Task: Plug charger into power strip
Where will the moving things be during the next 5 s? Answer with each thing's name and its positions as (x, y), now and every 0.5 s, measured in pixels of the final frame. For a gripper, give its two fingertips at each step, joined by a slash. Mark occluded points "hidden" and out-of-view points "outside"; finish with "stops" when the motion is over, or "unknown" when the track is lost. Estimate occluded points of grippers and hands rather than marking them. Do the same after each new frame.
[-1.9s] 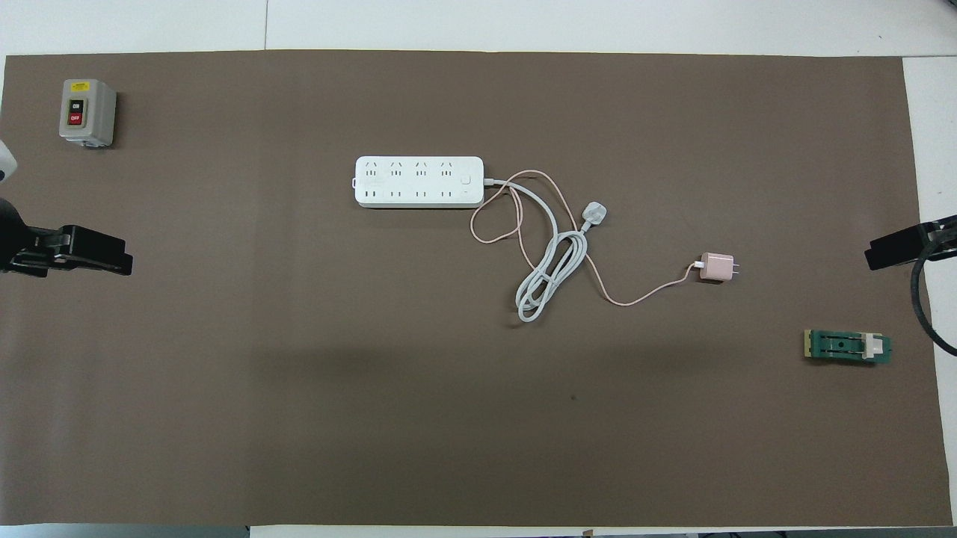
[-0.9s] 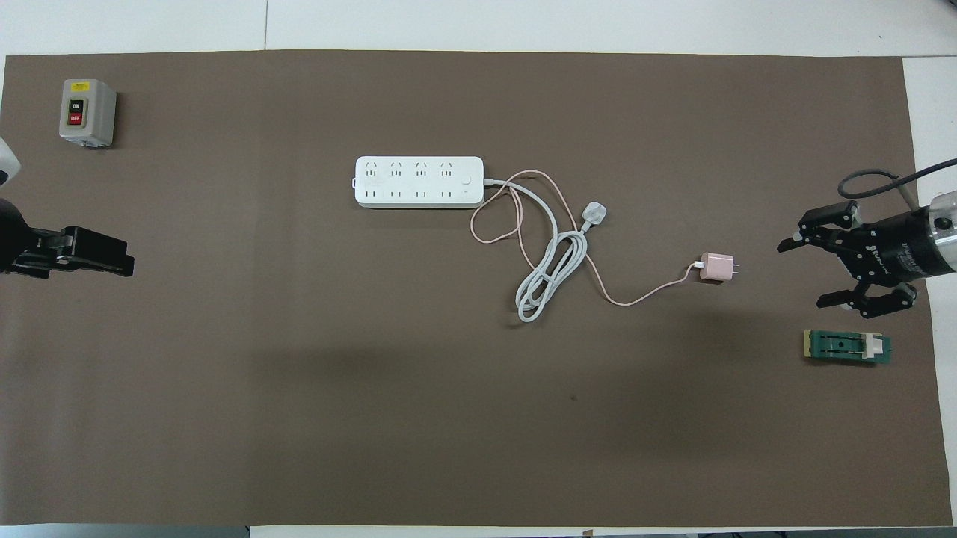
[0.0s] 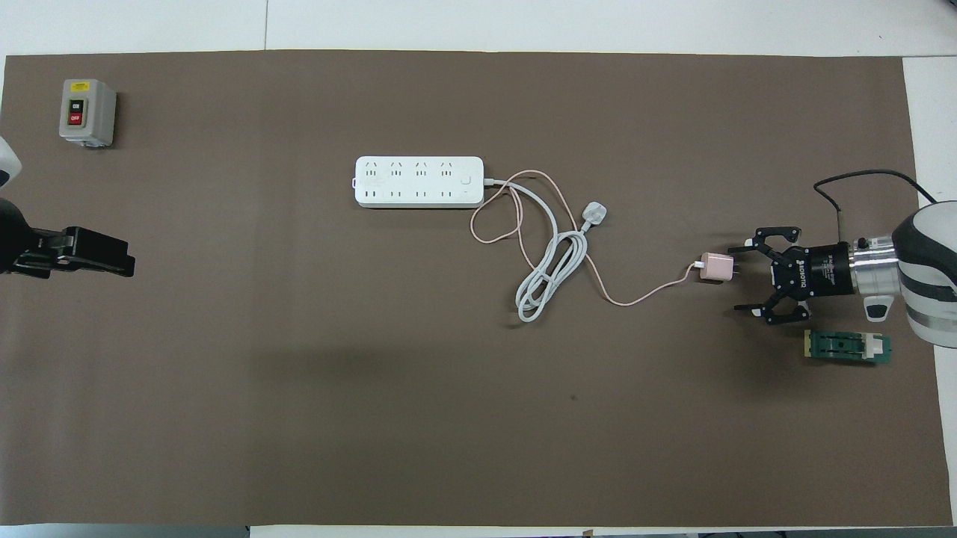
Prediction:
pink charger with cable: (716, 267) (716, 267) (716, 274) (712, 263) (688, 238) (604, 214) (485, 230) (435, 236) stops
robot's left gripper: (125, 267)/(46, 270) (133, 261)/(56, 264) (144, 244)/(69, 247) (154, 212)/(83, 213) (216, 222)/(164, 217) (320, 225)/(308, 230) (402, 210)/(404, 225) (407, 213)/(415, 234) (402, 215)/(412, 232) stops
robot's right gripper: (734, 304)/(727, 252) (725, 299)/(720, 247) (717, 291)/(714, 260) (714, 285)/(711, 258) (699, 253)/(695, 222) (606, 231)/(602, 194) (461, 249)/(459, 212) (447, 251)/(446, 214) (437, 262)/(434, 225) stops

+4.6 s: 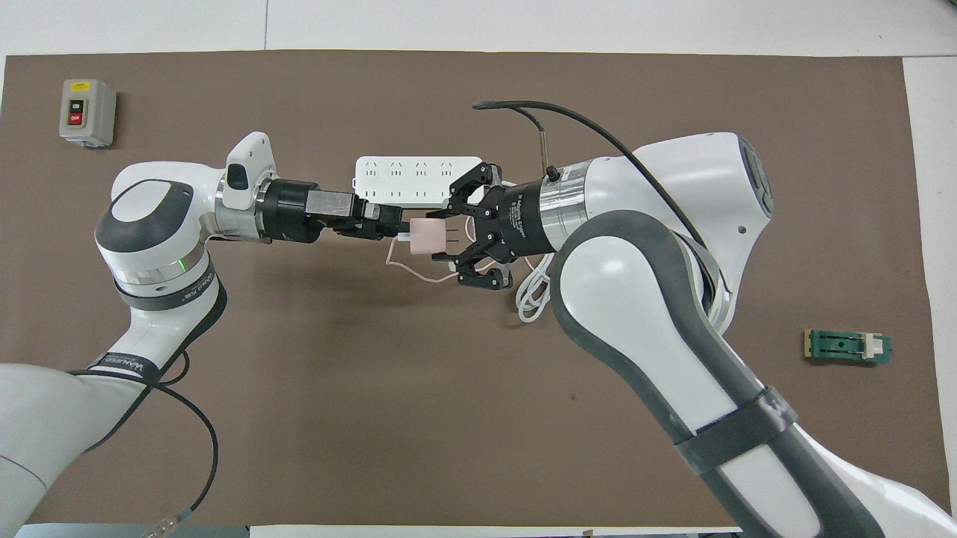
pink charger with cable: (428, 236) (428, 235) (428, 233) (428, 233) (428, 232) (429, 232) (429, 232) (429, 231) (429, 230) (427, 229) (410, 214)
robot's left gripper: (399, 215)/(410, 229) (398, 216)/(408, 231) (397, 219)/(408, 237) (391, 224)/(403, 242) (393, 218)/(404, 236) (407, 220)/(416, 236) (415, 221)/(422, 237) (416, 222)/(423, 237) (428, 226)/(430, 232) (428, 226)/(430, 231) (422, 219)/(424, 226)
robot's right gripper: (435, 256)/(432, 219) (435, 255)/(431, 218) (436, 254)/(432, 217) (436, 254)/(432, 217) (436, 254)/(432, 216) (436, 253)/(432, 216) (437, 253)/(433, 215) (437, 252)/(433, 215) (437, 252)/(433, 215) (445, 258)/(439, 195) (446, 259)/(440, 186)

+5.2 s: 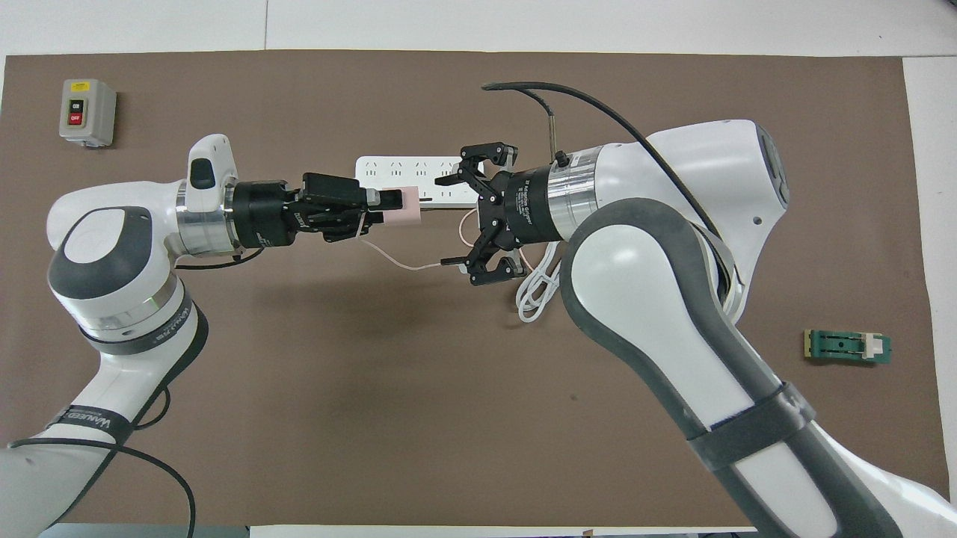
pink charger with cable: (401, 206) (293, 218) (205, 227) (181, 225) (180, 216) (240, 204) (306, 194) (335, 192) (355, 188) (363, 184) (361, 182)
robot's left gripper: (396, 197)/(397, 208) (285, 189)/(273, 203) (200, 222)/(183, 233) (191, 218)/(171, 230) (182, 205)/(165, 223) (245, 197)/(236, 220) (326, 191)/(324, 211) (349, 184)/(348, 203) (354, 171)/(352, 190) stops
robot's right gripper: (446, 258)/(440, 186) (498, 217)/(499, 144) (567, 191)/(569, 118) (631, 198)/(622, 126) (688, 218)/(655, 157) (784, 221)/(725, 188) (860, 213)/(786, 214) (888, 244)/(809, 252) (900, 249)/(822, 254) (906, 251)/(827, 253) (908, 251)/(828, 253)

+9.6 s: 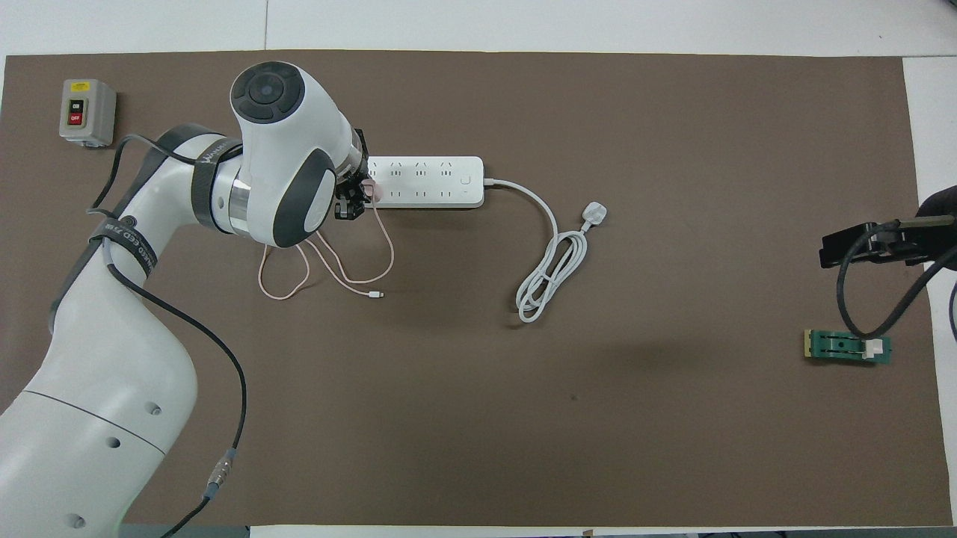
robot's left gripper: (365, 181)/(363, 198) (367, 182)/(365, 199) (368, 182)/(365, 200) (367, 182)/(365, 200) (367, 182)/(364, 199) (352, 164)/(346, 212) (308, 137)/(299, 194) (182, 129)/(152, 191) (70, 170)/(6, 217) (20, 249)/outside (76, 257)/outside

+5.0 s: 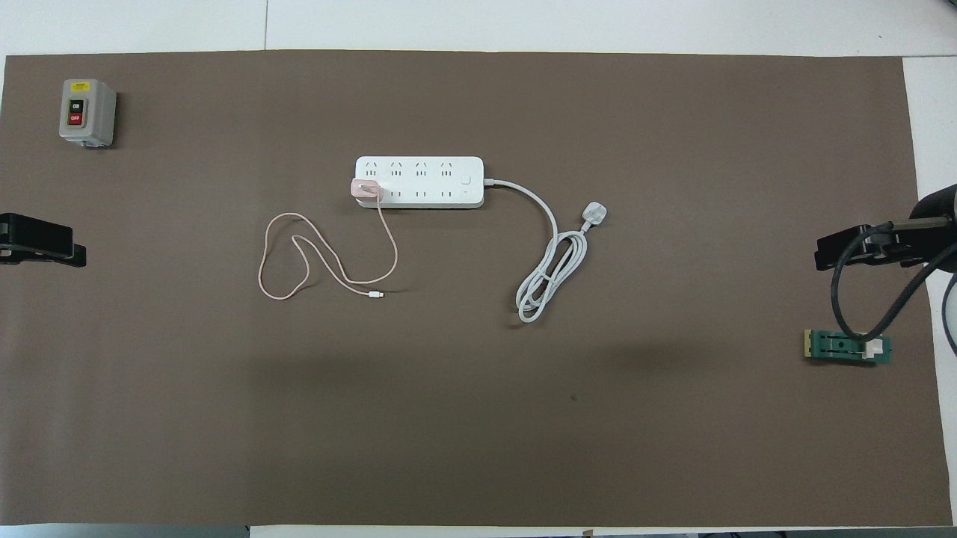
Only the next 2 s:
robot's left gripper: (76, 258)/outside (107, 248)/(28, 257) (116, 253)/(37, 262) (112, 260)/(31, 269) (117, 255)/(36, 264)

